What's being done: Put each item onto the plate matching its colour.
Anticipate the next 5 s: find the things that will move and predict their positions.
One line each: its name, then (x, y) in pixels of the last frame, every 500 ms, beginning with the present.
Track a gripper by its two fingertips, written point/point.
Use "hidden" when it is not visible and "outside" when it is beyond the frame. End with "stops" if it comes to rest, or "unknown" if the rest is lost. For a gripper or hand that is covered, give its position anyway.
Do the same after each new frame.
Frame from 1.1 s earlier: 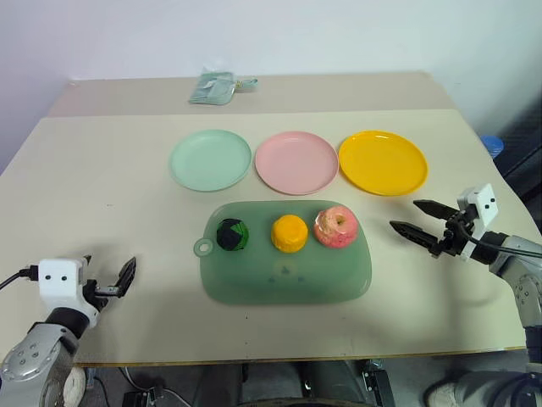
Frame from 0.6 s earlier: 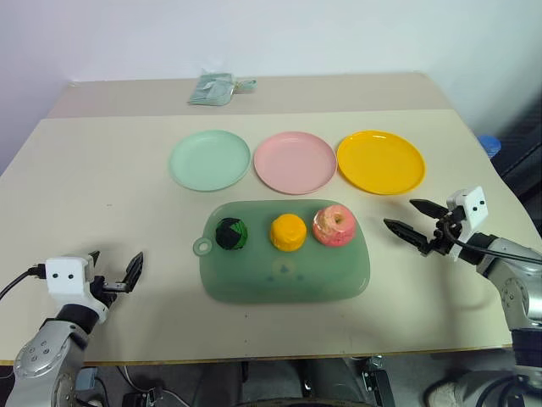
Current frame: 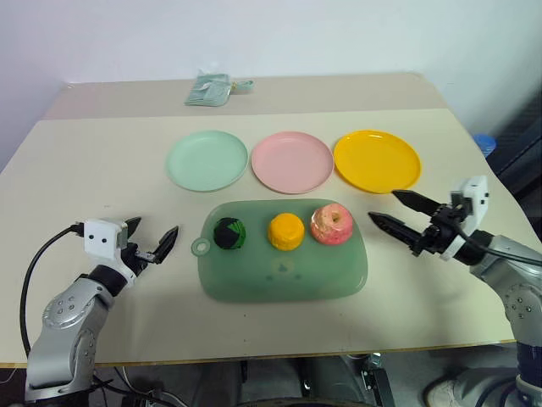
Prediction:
dark green and black toy vegetable: (231, 233) (231, 233) (235, 233) (253, 231) (254, 234) (254, 234) (221, 189) (181, 142) (182, 147) stops
left gripper: (141, 217)/(178, 226) (194, 252)/(222, 283) (179, 212)/(213, 229) (215, 217)/(242, 242) (230, 219)/(252, 248) (243, 221)/(263, 252) (211, 180)/(230, 201) (174, 137)/(194, 150) (189, 183)/(210, 205) (204, 229)/(227, 260) (204, 246)/(225, 282)
right gripper: (368, 212)/(392, 192) (331, 225)/(355, 200) (322, 236)/(341, 201) (300, 260)/(314, 217) (299, 261)/(313, 218) (296, 262)/(311, 220) (294, 260)/(308, 217) (291, 258)/(306, 215) (285, 251)/(299, 209) (279, 244)/(292, 203) (276, 242)/(290, 210)

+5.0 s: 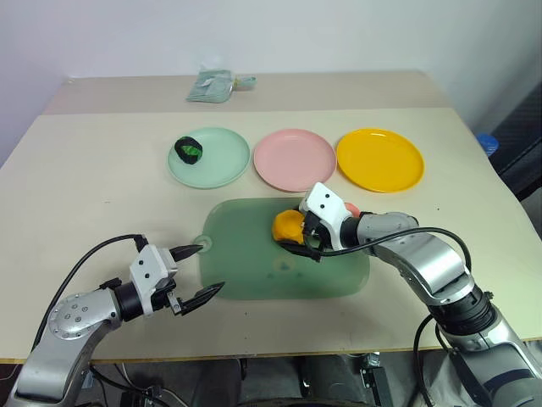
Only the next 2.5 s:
yellow-orange toy fruit: (290, 230) (294, 194) (373, 153) (372, 154) (372, 155) (377, 153)
pink apple: (341, 222) (344, 222) (340, 220) (329, 210) (315, 196) (284, 164)
left gripper: (204, 246)/(225, 282) (207, 242)/(229, 277) (211, 246)/(235, 280) (209, 242)/(233, 275) (207, 237)/(232, 270) (183, 231)/(215, 254)
right gripper: (276, 242)/(290, 210) (279, 207)/(296, 180) (350, 160)/(368, 140) (330, 174)/(349, 153) (306, 202)/(323, 178) (284, 153)/(310, 131)

